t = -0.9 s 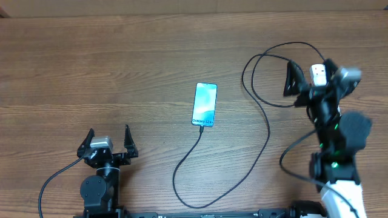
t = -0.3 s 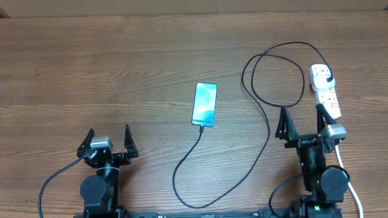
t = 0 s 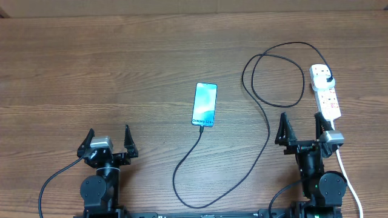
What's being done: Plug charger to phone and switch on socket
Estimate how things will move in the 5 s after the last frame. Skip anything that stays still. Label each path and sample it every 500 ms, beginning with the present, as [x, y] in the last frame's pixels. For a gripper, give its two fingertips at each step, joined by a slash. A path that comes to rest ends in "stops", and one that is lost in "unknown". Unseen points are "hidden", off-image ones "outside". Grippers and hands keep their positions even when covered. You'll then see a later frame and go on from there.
robot's right gripper: [284, 115]/[316, 114] [282, 121]/[312, 121] [277, 123]/[310, 119] [274, 124]/[306, 119] stops

